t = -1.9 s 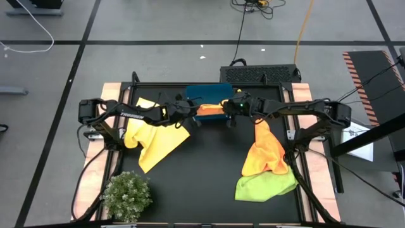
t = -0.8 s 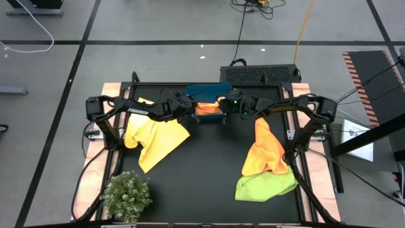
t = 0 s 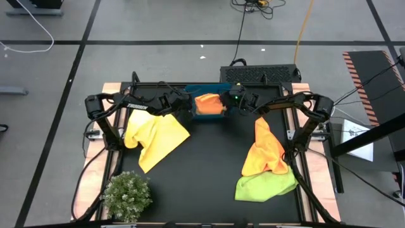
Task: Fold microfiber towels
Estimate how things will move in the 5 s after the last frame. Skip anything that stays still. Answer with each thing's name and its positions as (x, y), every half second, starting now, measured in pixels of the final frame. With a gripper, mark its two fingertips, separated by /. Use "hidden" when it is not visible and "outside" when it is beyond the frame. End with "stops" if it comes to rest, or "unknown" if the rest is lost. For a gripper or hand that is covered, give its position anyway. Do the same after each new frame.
left gripper: (196, 101)/(196, 103) (194, 98)/(196, 103) (192, 101)/(194, 106) (184, 122)/(185, 127) (183, 126)/(183, 131) (179, 119)/(181, 124) (181, 117)/(182, 122) (183, 121)/(182, 127) (182, 131)/(181, 138) (182, 137)/(180, 143) (182, 137)/(181, 141)
right gripper: (219, 97)/(219, 99) (216, 92)/(219, 88) (220, 101)/(224, 94) (230, 127)/(231, 120) (229, 136)/(230, 129) (226, 128)/(228, 122) (224, 128)/(225, 122) (223, 133)/(224, 126) (223, 142)/(223, 135) (223, 148)/(223, 141) (223, 150)/(223, 142)

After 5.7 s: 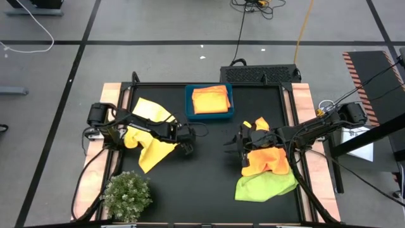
yellow towel: (154, 134) (158, 137) (173, 148) stops
left gripper: (183, 136)/(183, 138) (184, 136)/(184, 138) (206, 146)/(206, 148) (207, 148)/(207, 150) (208, 149)/(208, 151) (207, 150)/(207, 153) (206, 150)/(204, 156) (201, 156)/(198, 164) (191, 170)/(186, 179) (187, 179)/(181, 186) (184, 182)/(179, 187)
right gripper: (223, 152)/(223, 144) (223, 153)/(222, 146) (216, 156)/(215, 149) (211, 157)/(211, 149) (206, 157)/(206, 149) (205, 155)/(205, 149) (206, 153)/(206, 150) (206, 150)/(206, 148) (205, 146)/(205, 144) stops

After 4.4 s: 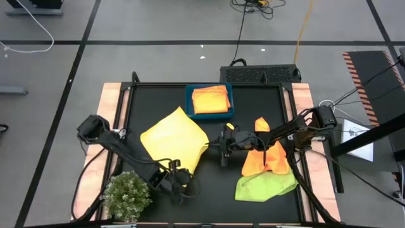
yellow towel: (175, 148) (175, 148) (175, 147) (175, 146) (182, 148) (195, 148) (199, 134) (202, 121) (202, 128) (198, 129) (198, 124)
left gripper: (188, 179)/(181, 186) (185, 181)/(180, 187) (182, 184)/(178, 187) (178, 187)/(177, 188) (172, 169)/(172, 171) (164, 140)/(164, 142) (161, 118)/(161, 119) (162, 106)/(163, 108) (159, 106)/(160, 108) (159, 112)/(160, 113) (161, 109)/(162, 110)
right gripper: (205, 144)/(205, 143) (205, 145)/(205, 143) (205, 145)/(205, 144) (206, 145)/(206, 144) (212, 147)/(212, 145) (224, 141)/(224, 139) (233, 127)/(233, 125) (243, 116)/(244, 114) (240, 119)/(241, 117) (235, 124)/(235, 122) (234, 117)/(234, 115)

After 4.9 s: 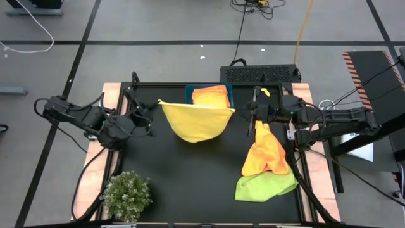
yellow towel: (197, 121) (201, 137) (202, 161) (198, 131) (200, 120) (203, 149) (205, 163) stops
left gripper: (159, 102)/(160, 104) (167, 135)/(168, 137) (172, 153)/(173, 155) (162, 113)/(162, 115) (164, 121)/(165, 123) (171, 161)/(172, 163) (174, 168)/(174, 170) (175, 155)/(175, 157) (177, 149)/(177, 151) (181, 148)/(181, 151) (184, 148)/(184, 153)
right gripper: (234, 111)/(234, 110) (233, 141)/(233, 139) (227, 156)/(227, 155) (234, 115)/(235, 113) (233, 124)/(233, 122) (237, 159)/(236, 157) (234, 163)/(233, 161) (230, 150)/(230, 148) (230, 144)/(230, 142) stops

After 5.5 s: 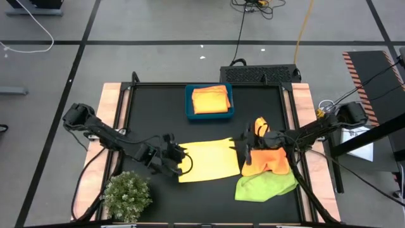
left gripper: (187, 148)/(188, 154) (194, 168)/(194, 172) (192, 171)/(191, 176) (190, 175)/(189, 179) (189, 169)/(188, 173) (187, 167)/(187, 173) (185, 159)/(185, 166) (183, 149)/(182, 157) (190, 153)/(187, 161) (202, 165)/(198, 173) (214, 178)/(208, 185)
right gripper: (229, 148)/(229, 140) (230, 162)/(230, 155) (229, 169)/(227, 162) (228, 177)/(225, 169) (224, 162)/(223, 155) (221, 152)/(221, 150) (221, 158)/(221, 154) (223, 166)/(222, 160) (223, 168)/(223, 161) (223, 166)/(223, 159) (223, 164)/(223, 157)

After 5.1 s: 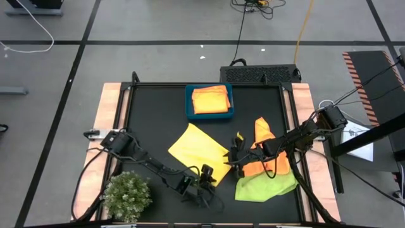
yellow towel: (201, 155) (201, 153) (201, 153) (201, 153) (201, 153) (202, 158) (201, 167) (196, 164) (194, 161) (193, 157) (193, 153)
left gripper: (216, 181)/(210, 187) (214, 179)/(212, 182) (214, 179)/(213, 181) (214, 179)/(213, 181) (210, 180)/(209, 182) (201, 186)/(200, 187) (192, 194)/(191, 196) (185, 190)/(184, 192) (181, 180)/(181, 182) (181, 165)/(181, 166) (181, 155)/(181, 156)
right gripper: (223, 163)/(223, 156) (225, 169)/(229, 160) (229, 163)/(230, 159) (231, 158)/(232, 156) (232, 162)/(232, 160) (230, 178)/(230, 176) (227, 191)/(226, 189) (220, 186)/(220, 184) (217, 181)/(216, 179) (213, 164)/(213, 162) (211, 153)/(211, 151)

